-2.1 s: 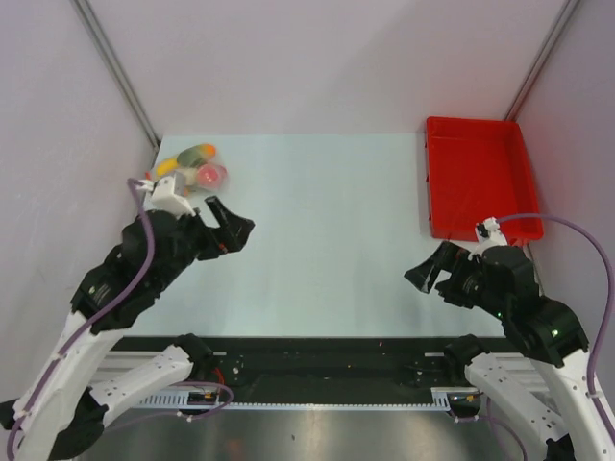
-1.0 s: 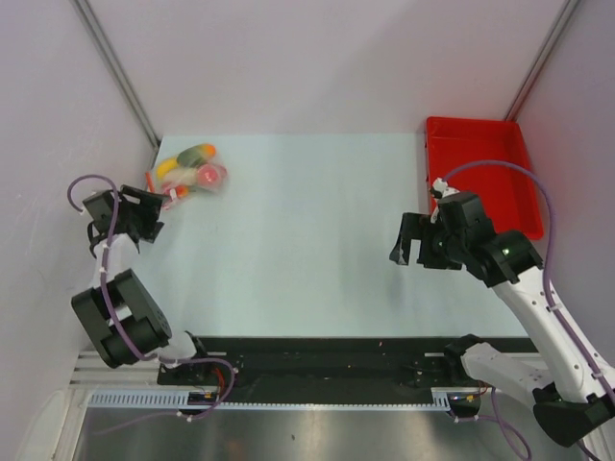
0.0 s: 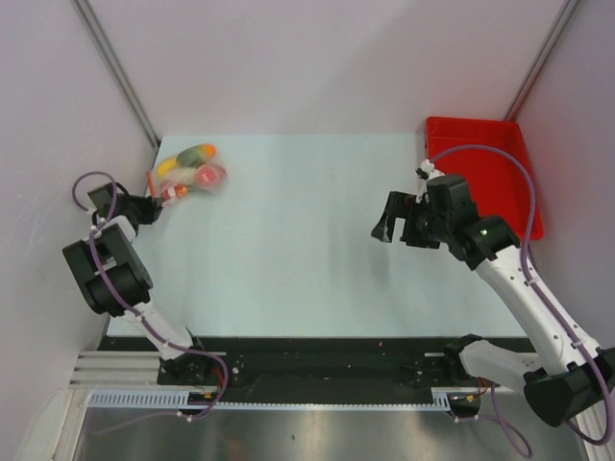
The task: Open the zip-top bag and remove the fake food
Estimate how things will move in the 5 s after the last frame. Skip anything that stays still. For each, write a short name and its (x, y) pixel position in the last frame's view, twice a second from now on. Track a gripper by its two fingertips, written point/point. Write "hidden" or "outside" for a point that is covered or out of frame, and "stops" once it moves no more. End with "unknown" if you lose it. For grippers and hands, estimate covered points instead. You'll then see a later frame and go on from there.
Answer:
clear zip-top bag: (186, 174) (209, 182) (229, 194) (238, 221) (245, 243) (247, 246) (248, 247) (246, 247) (241, 253) (243, 261) (259, 262)
yellow toy banana: (171, 164) (193, 187) (211, 212) (219, 239) (232, 259) (235, 263) (235, 265) (233, 267) (227, 271) (230, 280) (248, 285)
white toy radish with green leaves: (185, 178) (208, 186) (228, 199) (239, 231) (247, 255) (250, 260) (249, 262) (246, 265) (242, 271) (244, 279) (261, 281)
green and orange toy mango: (196, 155) (210, 166) (222, 175) hidden hidden (263, 244) (263, 246) (261, 251) (261, 258) (263, 264) (278, 267)
pinkish-red toy peach: (209, 177) (227, 173) (244, 174) (252, 191) hidden hidden hidden (268, 215) (266, 221) (263, 227) (280, 237)
red-orange toy fruit: (175, 192) (198, 201) (219, 213) (228, 235) (238, 249) (239, 248) (237, 251) (233, 255) (229, 259) (229, 268) (242, 273)
robot's left gripper: (164, 202)/(164, 200) (197, 194)/(198, 193) (223, 202)/(224, 201) (233, 215)/(234, 214) (239, 222)/(239, 222) (228, 231)/(233, 219) (234, 225)/(235, 222) (230, 227)/(230, 227) (224, 231)/(224, 231) (226, 245)/(226, 245) (232, 237)/(232, 237)
robot's right gripper: (374, 233)/(405, 237) (347, 231)/(375, 228) (289, 236)/(305, 212) (244, 234)/(250, 202) (239, 230)/(240, 220) (241, 223)/(241, 223) (238, 229)/(238, 229) (233, 236)/(234, 228) (227, 233)/(227, 233) (231, 245)/(231, 245) (241, 237)/(241, 237)

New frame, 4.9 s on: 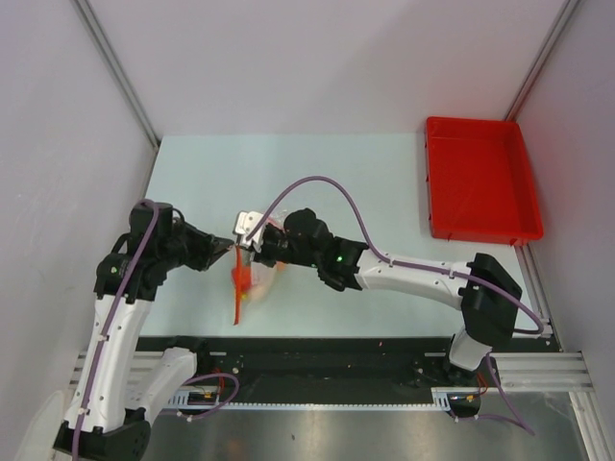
clear zip-top bag: (259, 263) (259, 257) (251, 250) (245, 256) (266, 244) (276, 231) (277, 244) (279, 249) (275, 244) stops
yellow toy banana: (250, 289) (244, 274) (239, 258) (226, 263) (247, 256) (259, 246) (260, 265) (262, 272) (257, 266) (256, 260) (255, 260)
white toy radish with green leaves: (261, 284) (258, 272) (243, 252) (237, 268) (261, 260) (274, 249) (276, 265) (278, 269) (270, 264) stops
green and orange toy mango: (275, 267) (280, 267) (248, 271) (262, 277) (285, 264) (299, 246) (298, 264) (301, 269) (292, 262) stops
pinkish-red toy peach: (273, 232) (290, 249) (264, 264) (276, 253) (300, 237) (309, 221) (306, 232) (313, 235) (305, 229) (310, 229) (310, 229)
red-orange toy fruit: (243, 277) (240, 261) (235, 230) (227, 247) (252, 238) (266, 229) (274, 245) (290, 247) (283, 242) stops
robot's left gripper: (229, 243)/(229, 243) (225, 210)/(225, 210) (222, 212)/(222, 212) (225, 208)/(226, 206) (224, 214)/(245, 207) (246, 211)/(266, 212) (266, 219)/(266, 219) (269, 223)/(269, 223) (264, 208)/(277, 212) (275, 185)/(282, 188) (274, 186)/(281, 190)
robot's right gripper: (238, 241)/(238, 241) (244, 222)/(247, 215) (229, 247)/(235, 212) (221, 226)/(224, 220) (260, 212)/(260, 212) (264, 205)/(264, 205) (275, 207)/(277, 199) (286, 209)/(285, 197) (277, 205)/(277, 205) stops

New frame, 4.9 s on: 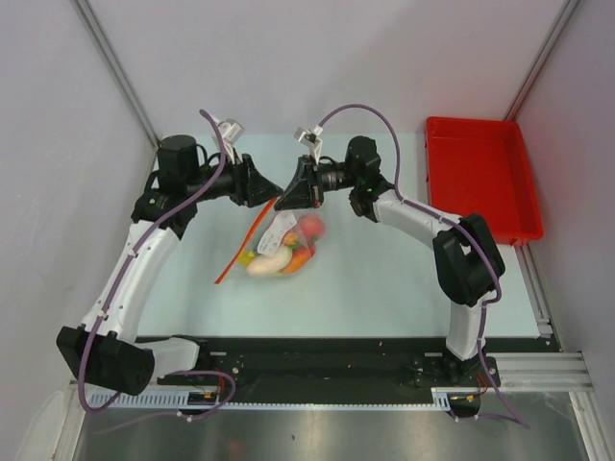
clear zip-top bag: (275, 244) (273, 245) (273, 243) (273, 245) (272, 245) (272, 246) (287, 219) (289, 206) (285, 217) (291, 221) (293, 223)
yellow toy banana: (256, 260) (254, 261) (254, 259) (254, 262) (254, 264) (255, 266) (268, 240) (274, 237) (272, 249) (277, 246) (283, 245)
white toy radish with green leaves: (270, 261) (268, 262) (268, 260) (268, 263) (269, 264) (269, 265) (284, 239) (287, 228) (286, 235) (295, 237) (300, 240)
green and orange toy mango: (293, 260) (291, 261) (292, 259) (291, 261) (292, 261) (292, 261) (305, 241) (302, 232) (294, 242) (287, 249) (282, 253)
pinkish-red toy peach: (310, 229) (308, 229) (308, 228) (308, 229) (306, 229) (305, 229) (318, 209) (307, 200) (294, 212) (293, 215) (292, 217)
red-orange toy fruit: (285, 240) (283, 241) (283, 239) (283, 241) (283, 241) (283, 241) (297, 218) (289, 211) (280, 219) (288, 222) (292, 225)
robot's left gripper: (273, 185)/(283, 190) (274, 189)/(281, 193) (276, 192)/(280, 194) (280, 191)/(280, 191) (280, 195)/(280, 195) (276, 196)/(276, 196) (269, 197)/(269, 197) (253, 232)/(253, 232) (268, 234)/(268, 234) (288, 234)/(288, 234) (294, 235)/(294, 235)
robot's right gripper: (274, 207)/(274, 207) (274, 206)/(274, 206) (274, 205)/(274, 205) (273, 207)/(273, 207) (272, 207)/(272, 207) (271, 207)/(271, 207) (282, 184)/(282, 184) (291, 151)/(291, 151) (287, 164)/(299, 170) (310, 176)/(335, 184) (306, 189)/(323, 194)

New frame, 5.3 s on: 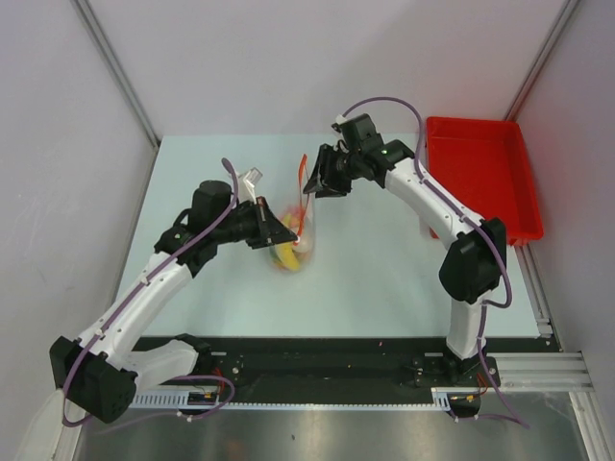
clear zip-top bag: (294, 225) (295, 225) (295, 225) (298, 223) (290, 229) (292, 235) (292, 238) (289, 237) stops
yellow toy banana: (285, 246) (285, 245) (286, 244) (286, 244) (278, 249) (279, 255) (284, 258) (286, 243) (286, 223) (348, 151) (446, 143)
white toy radish with green leaves: (302, 242) (302, 242) (302, 242) (304, 243) (295, 246) (294, 252) (299, 255) (298, 250) (296, 243) stops
green and orange toy mango: (283, 254) (281, 253) (281, 252) (281, 252) (266, 260) (268, 263) (271, 266) stops
pinkish-red toy peach: (293, 219) (293, 218) (294, 217) (297, 216) (276, 218) (284, 224) (275, 237) (268, 242) (263, 244) stops
red-orange toy fruit: (293, 226) hidden (283, 226) (283, 226) hidden hidden hidden hidden hidden (290, 255) (291, 256)
robot's left gripper: (296, 237)/(296, 237) (281, 172)/(299, 167) (283, 194)/(309, 191) (293, 205)/(294, 205) (265, 208)/(265, 208) (282, 217)/(282, 217) (281, 218)/(281, 218) (281, 220)/(281, 220) (273, 230)/(273, 230) stops
robot's right gripper: (305, 192)/(315, 195) (308, 201)/(308, 201) (311, 198)/(311, 198) (322, 200)/(322, 200) (333, 207)/(339, 206) (305, 202)/(314, 202) (282, 232)/(294, 235) (276, 243)/(280, 243) (283, 203)/(287, 204) (368, 116)/(371, 119) (465, 135)/(467, 138)

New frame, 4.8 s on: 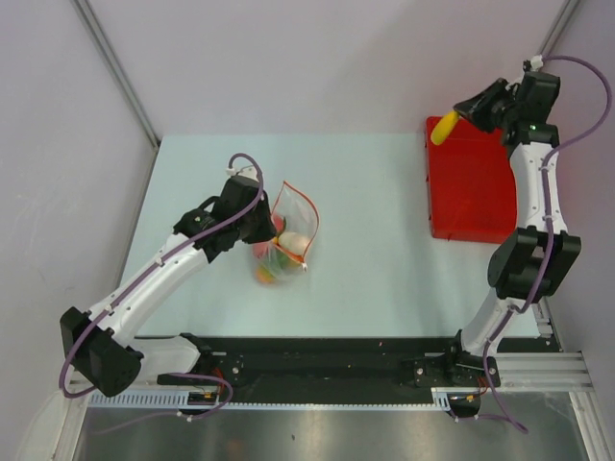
clear zip-top bag: (285, 235) (285, 236) (285, 236) (285, 236) (285, 236) (290, 243) (291, 248) (286, 246) stops
yellow toy banana: (444, 127) (449, 174) (441, 195) (440, 184) (439, 181) (439, 181) (439, 181) (439, 181) hidden (439, 181) (439, 181)
white toy radish with green leaves: (294, 242) (295, 243) (295, 243) (295, 243) (295, 243) (303, 248) (309, 248) (306, 241) (355, 186) (444, 191) (455, 206)
robot's left gripper: (275, 230)/(275, 230) (279, 232)/(279, 232) (280, 231)/(280, 231) (280, 231)/(280, 231) (281, 231)/(281, 231) (282, 232)/(282, 232) (283, 236)/(283, 236) stops
robot's right gripper: (455, 107)/(458, 110) (460, 159)/(463, 162) (458, 193)/(473, 207) (347, 192)/(366, 194) (289, 226)/(298, 225) (288, 252)/(308, 244) (297, 264)/(315, 256) (291, 244)/(307, 241) (339, 196)/(355, 200) (438, 181)/(451, 191) (448, 204)/(469, 219)

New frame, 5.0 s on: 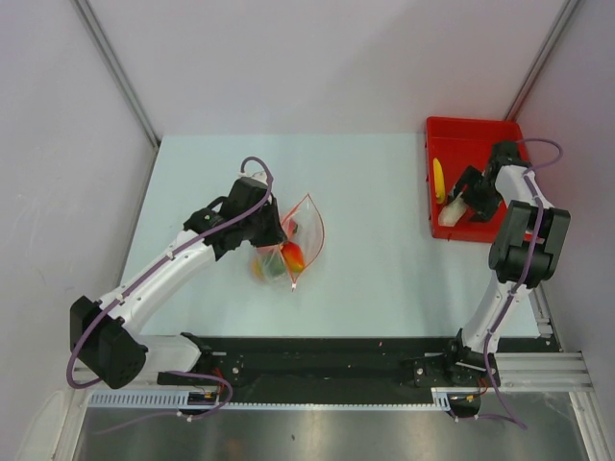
clear zip-top bag: (288, 244) (288, 244) (288, 244) (287, 248) (283, 252) (282, 255) (289, 250) (302, 247) (310, 251) (311, 260) (314, 264)
green and orange toy mango: (268, 266) (268, 266) (268, 266) (269, 269) (267, 273) (265, 276) (274, 275) (292, 275) (304, 278) (309, 288) (317, 292)
pinkish-red toy peach: (267, 244) (267, 244) (267, 244) (265, 248) (260, 251) (258, 253) (267, 253) (284, 256) (294, 259) (297, 248) (299, 234)
red-orange toy fruit: (293, 256) (293, 256) (293, 256) (295, 258) (296, 261) (296, 262) (301, 258) (306, 254) (312, 256) (313, 266) (314, 271)
robot's left gripper: (286, 238)/(286, 238) (286, 237)/(286, 237) (285, 236)/(285, 236) (285, 237)/(285, 237) (284, 243)/(284, 243) (284, 247)/(284, 247) (285, 241)/(285, 241) (291, 228)/(291, 228) (297, 235)/(297, 235) (275, 232)/(275, 232) (292, 251)/(292, 251)
robot's right gripper: (448, 205)/(470, 220) (392, 183)/(419, 189) (300, 228)/(308, 227) (288, 253)/(297, 252) (284, 263)/(300, 259) (281, 269)/(296, 265) (288, 264)/(305, 261) (288, 248)/(306, 250) (295, 254)/(313, 252) (302, 268)/(319, 263) (294, 247)/(311, 250)

